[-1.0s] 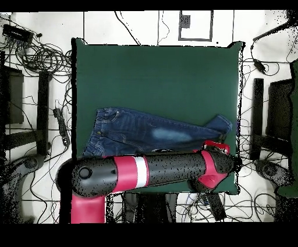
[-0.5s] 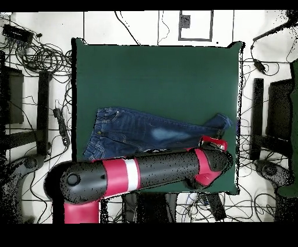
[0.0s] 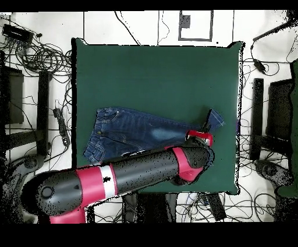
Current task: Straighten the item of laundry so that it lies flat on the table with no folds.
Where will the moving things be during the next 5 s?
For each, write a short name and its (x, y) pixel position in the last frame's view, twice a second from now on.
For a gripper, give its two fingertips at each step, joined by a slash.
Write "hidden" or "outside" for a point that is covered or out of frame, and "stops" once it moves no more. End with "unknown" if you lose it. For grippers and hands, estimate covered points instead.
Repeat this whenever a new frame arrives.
gripper: (208, 124)/(208, 124) (206, 126)/(206, 126) (207, 129)/(207, 129) (198, 129)/(207, 130) (192, 131)/(201, 132) (196, 144)/(204, 147) (200, 163)/(207, 168) (199, 166)/(206, 171) (197, 165)/(204, 171) (196, 166)/(202, 171) (198, 165)/(205, 171)

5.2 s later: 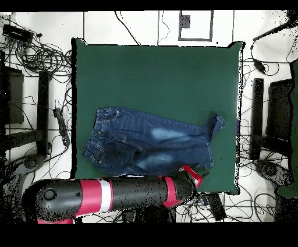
gripper: (200, 165)/(207, 171) (202, 165)/(209, 170) (204, 164)/(211, 170) (206, 164)/(213, 170) (212, 161)/(219, 167) (213, 155)/(220, 160) (202, 158)/(209, 163) (193, 168)/(201, 173) (194, 167)/(201, 173) (194, 167)/(201, 172) (199, 164)/(206, 169)

